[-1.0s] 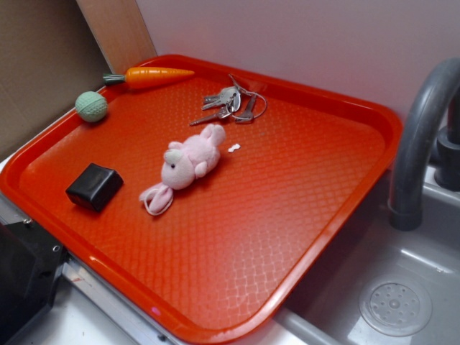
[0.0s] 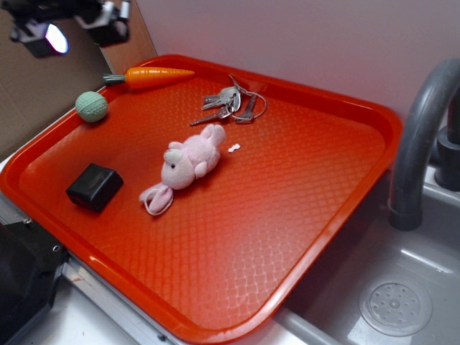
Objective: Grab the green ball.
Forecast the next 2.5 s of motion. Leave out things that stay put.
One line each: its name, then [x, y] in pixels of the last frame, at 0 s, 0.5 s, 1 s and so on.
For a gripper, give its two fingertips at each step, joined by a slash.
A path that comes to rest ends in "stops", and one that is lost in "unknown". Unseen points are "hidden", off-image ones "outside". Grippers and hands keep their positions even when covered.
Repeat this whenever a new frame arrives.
green ball: [91, 106] [91, 106] [91, 106] [91, 107] [80, 79] [66, 45]
robot's right gripper: [68, 51]/[117, 43] [81, 96]/[126, 79] [67, 107]/[110, 93] [74, 107]/[108, 97] [77, 102]/[103, 95] [61, 58]/[89, 52]

